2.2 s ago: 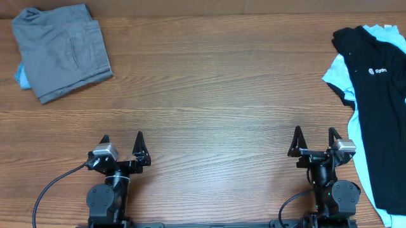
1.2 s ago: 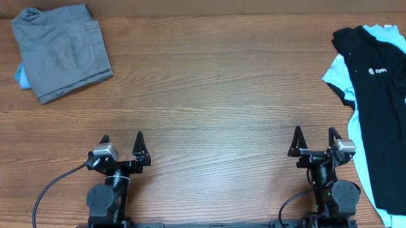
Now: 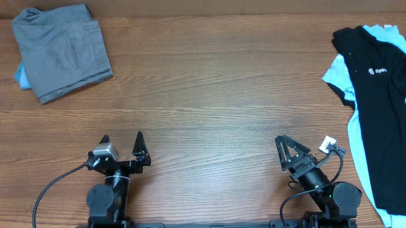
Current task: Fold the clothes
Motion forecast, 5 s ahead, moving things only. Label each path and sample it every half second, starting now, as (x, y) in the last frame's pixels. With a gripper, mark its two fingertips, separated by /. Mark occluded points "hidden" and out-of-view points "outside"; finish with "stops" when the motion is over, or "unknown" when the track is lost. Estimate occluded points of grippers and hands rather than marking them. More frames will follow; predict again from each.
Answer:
black t-shirt: (381, 111) (381, 111) (381, 111) (381, 111) (381, 111) (381, 111) (381, 111) (381, 109) (381, 105) (382, 100) (364, 81)
robot's right gripper: (276, 138)/(283, 137) (291, 124)/(300, 123) (321, 36)/(348, 54) (369, 43)/(398, 63) (400, 74)/outside (397, 71)/outside (392, 81)/outside (398, 78)/outside outside outside outside

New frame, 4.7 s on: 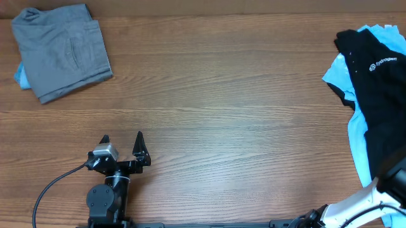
black t-shirt: (382, 98) (353, 70) (187, 84) (177, 99) (174, 103) stops
robot's left gripper: (107, 136)/(138, 132) (107, 136)/(138, 132) (107, 136)/(138, 132) (107, 136)/(138, 132) (107, 136)/(138, 132) (124, 128)/(153, 134) (107, 123)/(140, 117) (107, 136)/(133, 120) (98, 136)/(119, 120) (101, 142)/(120, 129) (111, 135)/(111, 135)
robot's right gripper: outside (340, 11)/(340, 12) (196, 50)/(211, 53) (232, 49)/(261, 58) (241, 60)/(271, 68) (238, 68)/(266, 76) (237, 69)/(266, 77) (240, 73)/(269, 81) (242, 73)/(272, 81) (242, 74)/(272, 81) (246, 67)/(275, 75)

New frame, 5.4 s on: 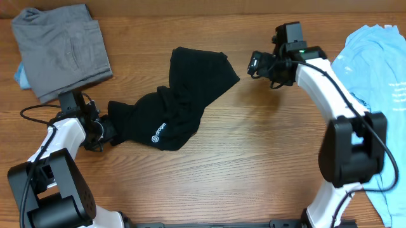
black t-shirt: (174, 103) (174, 103) (174, 103) (174, 103) (175, 102) (181, 102) (191, 102) (201, 105) (206, 106) stops
robot's left gripper: (111, 135)/(111, 135) (111, 135)/(111, 135) (111, 135)/(111, 135) (111, 135)/(111, 135) (111, 135)/(111, 135) (108, 135)/(108, 135) (89, 123)/(92, 121) (118, 135)/(133, 127) (119, 137)/(134, 130) (125, 133)/(131, 130) (129, 137)/(129, 137)
robot's right gripper: (248, 69)/(274, 76) (233, 70)/(255, 76) (225, 76)/(246, 81) (223, 76)/(243, 80) (230, 77)/(236, 79) (247, 80)/(247, 80) (275, 58)/(275, 58) (290, 68)/(290, 68) (295, 69)/(295, 69) stops

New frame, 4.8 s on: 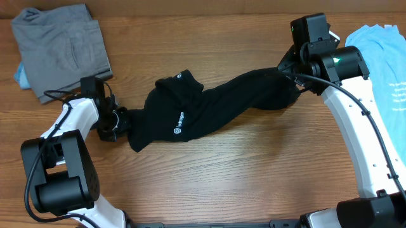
black t-shirt: (206, 106) (202, 104) (218, 118) (200, 121) (193, 115) stops
robot's left gripper: (129, 133)/(129, 133) (115, 118)/(115, 118) (94, 122)/(94, 122) (69, 104)/(69, 104) (93, 99)/(121, 82) (90, 113)/(125, 99) (115, 155)/(145, 142) (111, 158)/(139, 146) (114, 148)/(139, 137) (130, 144)/(131, 143) (131, 146)/(131, 146)
robot's right gripper: (295, 70)/(295, 70) (299, 71)/(299, 71) (336, 82)/(336, 82) (334, 61)/(335, 62) (275, 49)/(305, 68) (277, 62)/(308, 80) (280, 70)/(313, 85) (284, 75)/(316, 90) (283, 78)/(316, 91) (284, 79)/(317, 92) (284, 85)/(311, 97)

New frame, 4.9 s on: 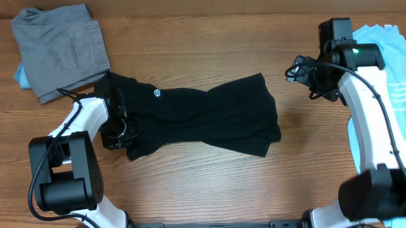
black t-shirt: (193, 117) (193, 117) (193, 117) (193, 117) (193, 116) (195, 115) (208, 118) (207, 132) (205, 114) (203, 89) (203, 89)
robot's left gripper: (131, 146)/(131, 145) (131, 146)/(131, 146) (131, 146)/(132, 145) (130, 146)/(132, 145) (131, 147)/(131, 147) (122, 133)/(122, 133) (90, 131)/(90, 131) (33, 149)/(33, 149) (97, 22)/(105, 18) (122, 66)/(145, 51) (74, 79)/(112, 63)
robot's right gripper: (289, 80)/(317, 92) (274, 108)/(293, 117) (266, 116)/(283, 125) (260, 115)/(276, 123) (270, 121)/(274, 123) (282, 103)/(282, 103) (319, 87)/(319, 87) (398, 79)/(398, 79) (316, 9)/(317, 9) (285, 34)/(311, 52) (308, 42)/(339, 66)

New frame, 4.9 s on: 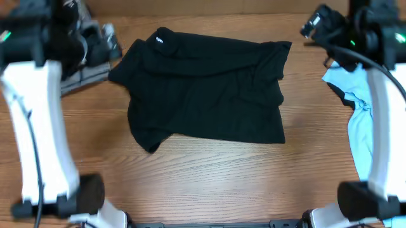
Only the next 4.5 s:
black t-shirt: (203, 89) (203, 89) (203, 89) (203, 89) (203, 90) (203, 91) (203, 91) (203, 91) (203, 98) (203, 109)
robot's left gripper: (84, 66)/(119, 50) (87, 143)/(124, 126) (125, 158)/(146, 146) (136, 147)/(147, 140) (140, 154)/(140, 154) (140, 154)/(140, 154) (140, 154)/(140, 154) (140, 154)/(140, 154) (139, 159)/(139, 159) (132, 170)/(132, 170)
robot's right gripper: (306, 30)/(337, 54) (305, 62)/(337, 84) (297, 67)/(332, 84) (295, 69)/(330, 84) (280, 106)/(309, 118) (275, 126)/(297, 137) (271, 134)/(291, 146) (272, 137)/(286, 145) (282, 146)/(283, 146) (299, 147)/(299, 147)

